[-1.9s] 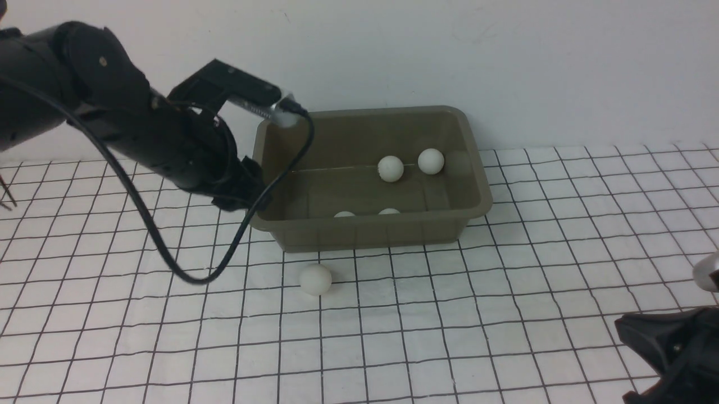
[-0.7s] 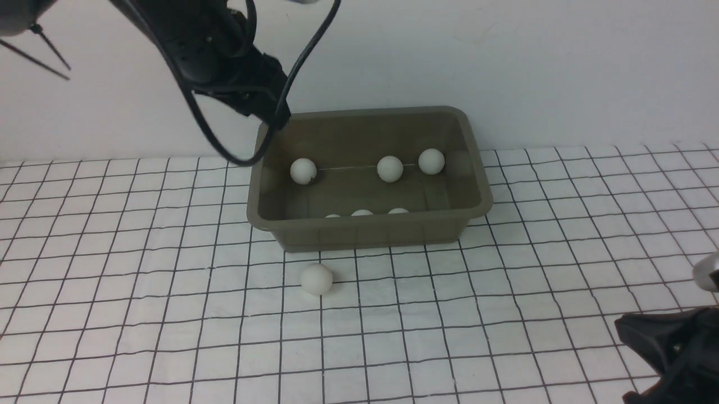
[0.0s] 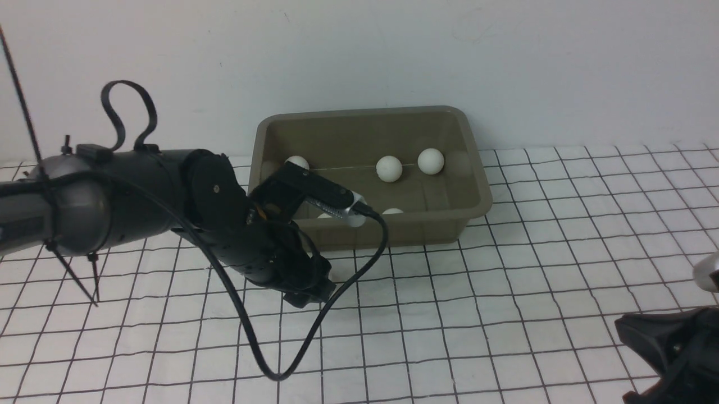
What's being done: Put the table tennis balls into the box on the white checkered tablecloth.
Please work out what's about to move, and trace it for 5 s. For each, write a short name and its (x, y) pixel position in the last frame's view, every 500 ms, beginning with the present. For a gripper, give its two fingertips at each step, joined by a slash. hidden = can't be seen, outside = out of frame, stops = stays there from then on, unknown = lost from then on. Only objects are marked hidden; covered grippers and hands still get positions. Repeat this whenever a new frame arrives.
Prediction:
white table tennis ball: (316, 279) hidden hidden hidden hidden hidden (345, 181) (338, 169) (341, 169) stops
robot's left gripper: (292, 274)/(324, 294) (310, 262)/(343, 281) (310, 280)/(337, 297) (298, 305)/(320, 319) (310, 176)/(335, 192) (343, 171)/(363, 186) (330, 138)/(349, 154) (287, 38)/(287, 38) (212, 33)/(212, 33) (167, 31)/(167, 31) outside

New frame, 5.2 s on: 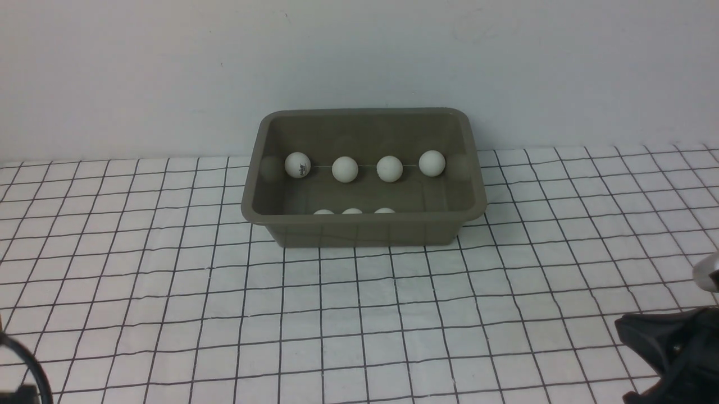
robot's right gripper: (631, 328)/(631, 328) (631, 328)/(631, 328) (631, 328)/(631, 328) (634, 326)/(634, 326) outside outside stops

